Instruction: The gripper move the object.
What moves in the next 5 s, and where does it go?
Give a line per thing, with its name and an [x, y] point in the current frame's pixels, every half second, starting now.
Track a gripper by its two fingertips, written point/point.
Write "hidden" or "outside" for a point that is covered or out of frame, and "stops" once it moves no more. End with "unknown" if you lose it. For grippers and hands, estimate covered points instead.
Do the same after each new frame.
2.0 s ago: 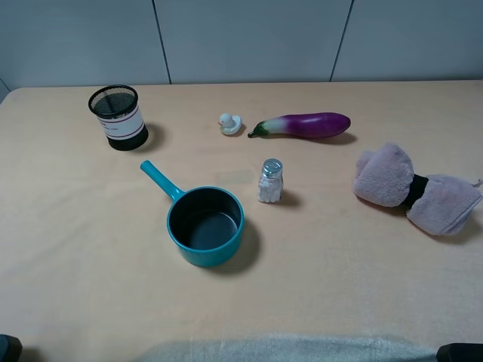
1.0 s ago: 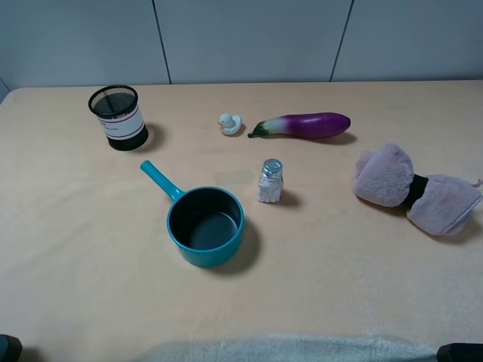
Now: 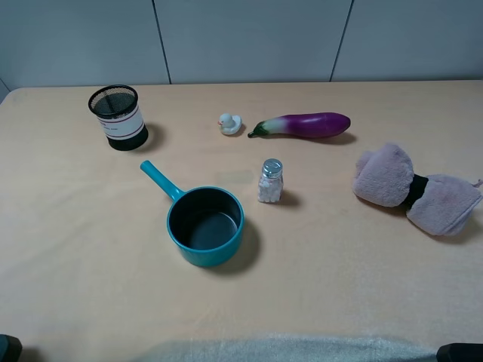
rolled purple towel with black band: [416, 190] [416, 190] [416, 190] [416, 190] [416, 190] [421, 192] [422, 193] [421, 193] [419, 196] [423, 177] [436, 102]
black robot gripper: outside outside [448, 164]/[464, 140] [417, 177]/[429, 149] [385, 185]/[396, 157] [388, 199]/[398, 171] [388, 203]/[400, 175] [385, 204]/[398, 180] [388, 200]/[397, 184] [393, 180]/[401, 166] [407, 106]/[415, 92]

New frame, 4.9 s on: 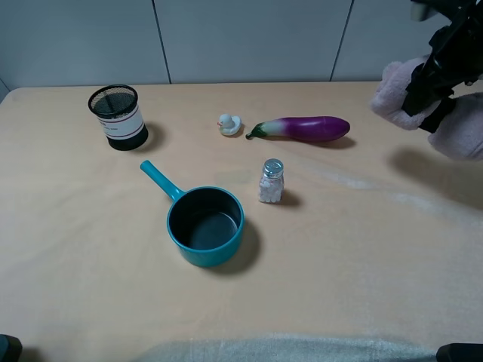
rolled purple towel with black band: [436, 109] [437, 66] [379, 42] [328, 44] [316, 55] [303, 66] [297, 77] [295, 79] [293, 87] [290, 97] [290, 98]
black robot gripper: [407, 112]/[415, 98] [407, 70]/[415, 58] [348, 48]/[360, 38] [307, 56]/[318, 45] [308, 73]/[312, 59] [304, 89]/[304, 72] [299, 101]/[299, 83] [297, 104]/[297, 86] [296, 106]/[295, 86] [296, 109]/[292, 86] [296, 106]/[295, 81]

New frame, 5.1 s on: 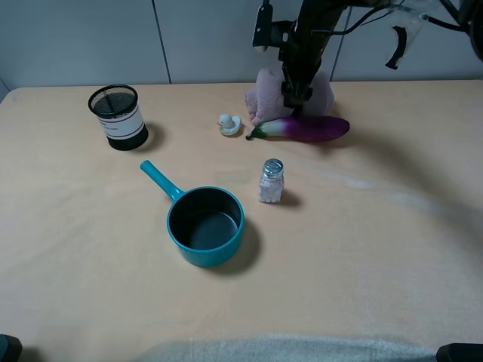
black robot gripper: [297, 105]/[295, 80] [318, 74]/[317, 54] outside outside outside outside outside outside outside outside outside

